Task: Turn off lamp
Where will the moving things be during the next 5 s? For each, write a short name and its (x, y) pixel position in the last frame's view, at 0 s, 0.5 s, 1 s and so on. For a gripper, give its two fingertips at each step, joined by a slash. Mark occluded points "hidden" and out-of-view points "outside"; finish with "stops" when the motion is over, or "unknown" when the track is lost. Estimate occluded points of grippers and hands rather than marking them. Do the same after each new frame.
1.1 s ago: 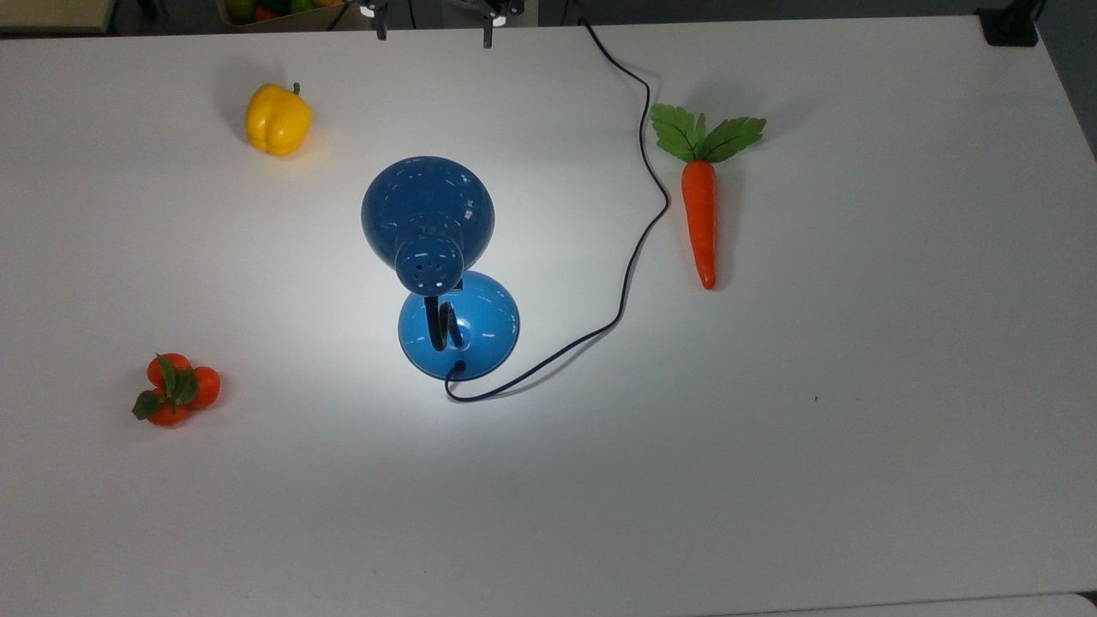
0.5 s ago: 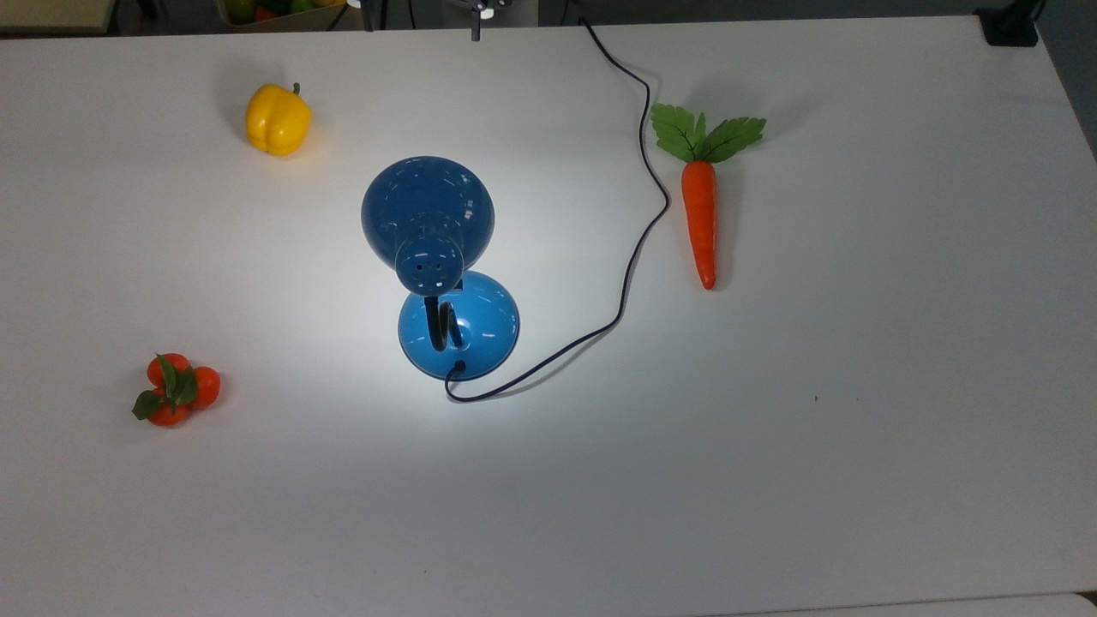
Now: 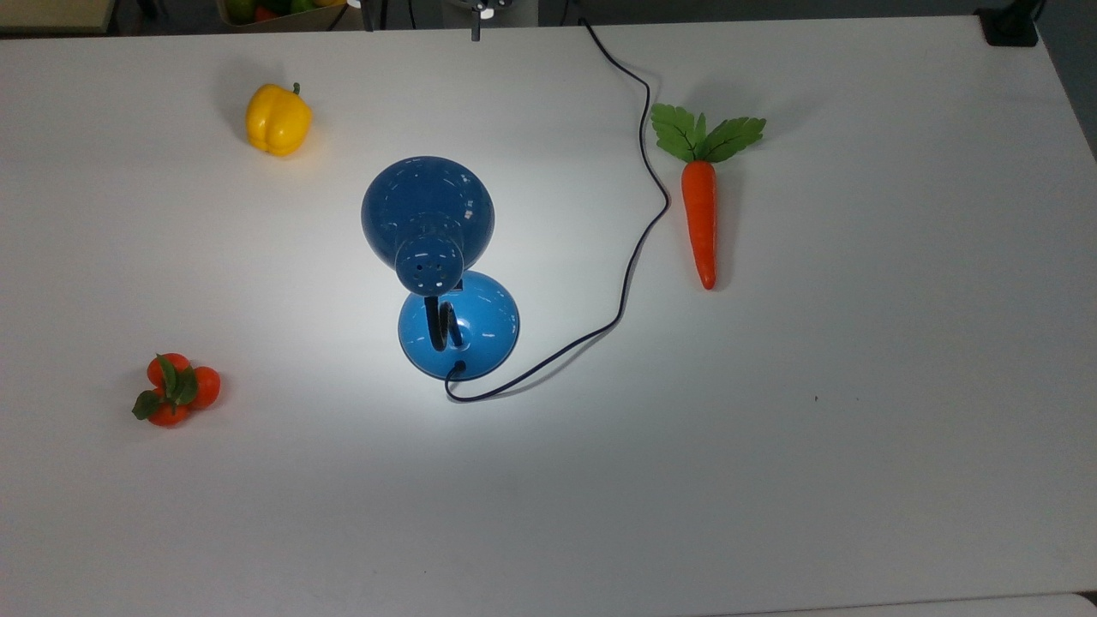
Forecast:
black two-finger gripper: (370, 31)/(475, 38) (406, 41)/(440, 45) (416, 46)/(427, 48) (407, 89)/(416, 90) (412, 146)/(421, 146) (423, 201)/(431, 201) (429, 240)/(437, 240) (433, 263)/(442, 263) (450, 266)/(459, 266) stops

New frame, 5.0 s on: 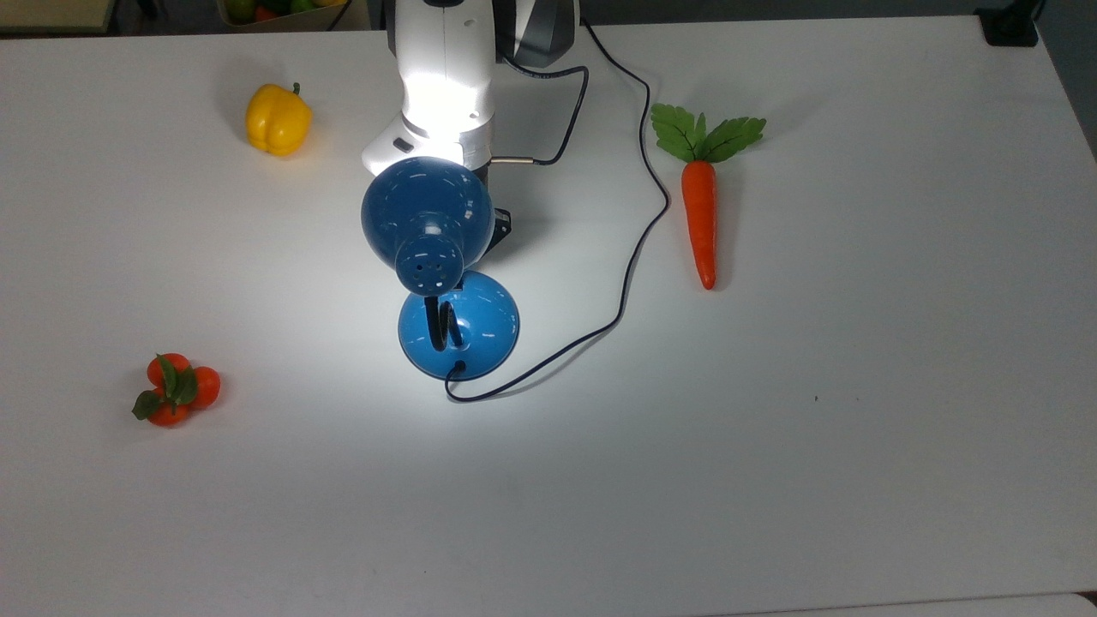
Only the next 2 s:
black two-finger gripper: (453, 273)/(461, 273) (453, 272)/(461, 272) (452, 256)/(460, 256) (447, 190)/(456, 190) (442, 115)/(451, 115)

